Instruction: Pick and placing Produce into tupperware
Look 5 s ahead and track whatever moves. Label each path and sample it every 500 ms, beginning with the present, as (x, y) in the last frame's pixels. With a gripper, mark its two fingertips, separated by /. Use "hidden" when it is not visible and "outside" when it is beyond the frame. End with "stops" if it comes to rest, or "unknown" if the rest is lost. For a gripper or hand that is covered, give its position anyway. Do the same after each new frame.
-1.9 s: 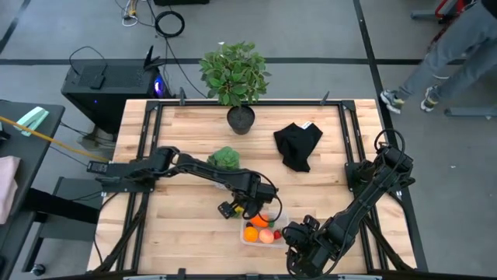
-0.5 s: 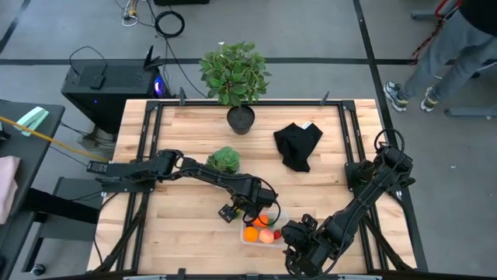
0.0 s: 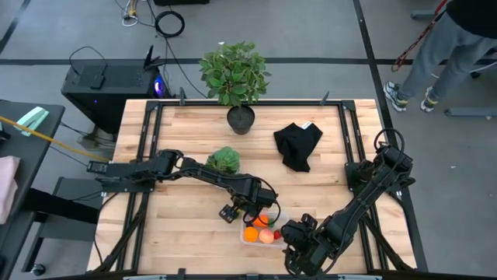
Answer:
yellow toy lemon: (240, 210) (236, 207) (231, 202) hidden hidden hidden hidden hidden hidden hidden hidden
robot's left gripper: (243, 200)/(233, 212) (239, 198)/(229, 210) (237, 196)/(228, 209) (251, 189)/(241, 203) (249, 189)/(239, 203) (249, 192)/(237, 205) (263, 193)/(251, 208) (278, 212)/(268, 229) (280, 216)/(270, 232) (277, 217)/(267, 232) (279, 220)/(266, 232)

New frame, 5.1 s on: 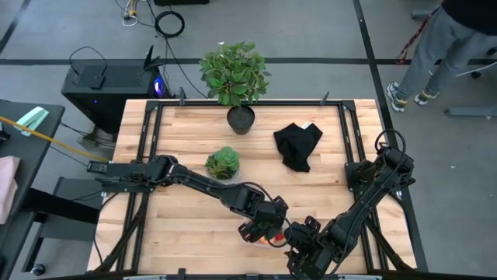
robot's left gripper: (279, 221)/(266, 232) (279, 222)/(263, 229) (269, 220)/(253, 227) (266, 220)/(250, 226) (267, 219)/(251, 227) (269, 219)/(251, 228) (279, 209)/(262, 220) (281, 194)/(272, 209) (325, 125)/(323, 134) (315, 90)/(315, 90) (283, 61)/(283, 61)
robot's right gripper: (286, 254)/(292, 240) (286, 254)/(292, 239) (285, 253)/(291, 239) (285, 253)/(291, 239) (285, 253)/(291, 239) (285, 254)/(291, 239) (284, 253)/(291, 239) (285, 253)/(291, 239) (282, 250)/(289, 237) (283, 250)/(287, 241) (279, 243)/(279, 242)

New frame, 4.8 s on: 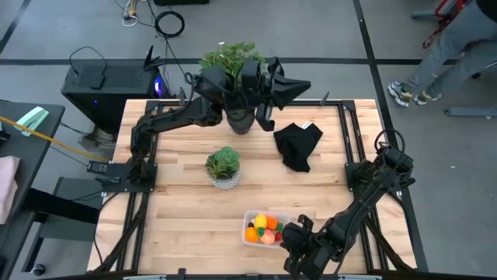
robot's left gripper: (307, 83)/(307, 83) (224, 43)/(224, 43) (238, 89)/(238, 89) (180, 106)/(180, 106) (151, 114)/(151, 114) (158, 124)/(158, 124) (192, 153)/(192, 153) (198, 170)/(198, 170) (192, 162)/(192, 162) (191, 160)/(191, 160) (194, 165)/(194, 166)
robot's right gripper: (282, 246)/(282, 246) (284, 244)/(284, 244) (287, 245)/(287, 245) (281, 236)/(281, 236) (269, 230)/(269, 230) stops

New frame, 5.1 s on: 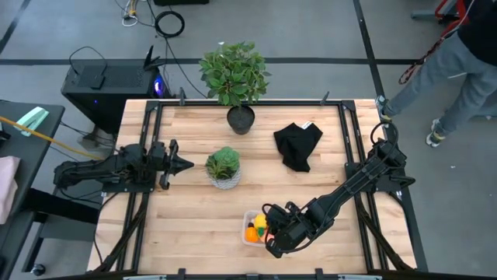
robot's right gripper: (269, 232)/(269, 232) (265, 221)/(265, 221) (300, 165)/(300, 165) (310, 154)/(310, 154) (319, 136)/(319, 136) (349, 127)/(349, 127) (345, 128)/(345, 128) (353, 115)/(353, 115) (334, 131)/(334, 131) (324, 136)/(324, 136) (322, 139)/(322, 139)

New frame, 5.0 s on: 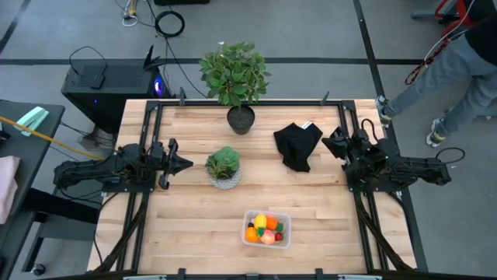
robot's right gripper: (322, 139)/(322, 139) (315, 139)/(315, 139) (310, 155)/(310, 155) (311, 166)/(311, 166) (310, 172)/(310, 172) (307, 162)/(307, 162) (312, 156)/(312, 156) (310, 161)/(310, 161) stops

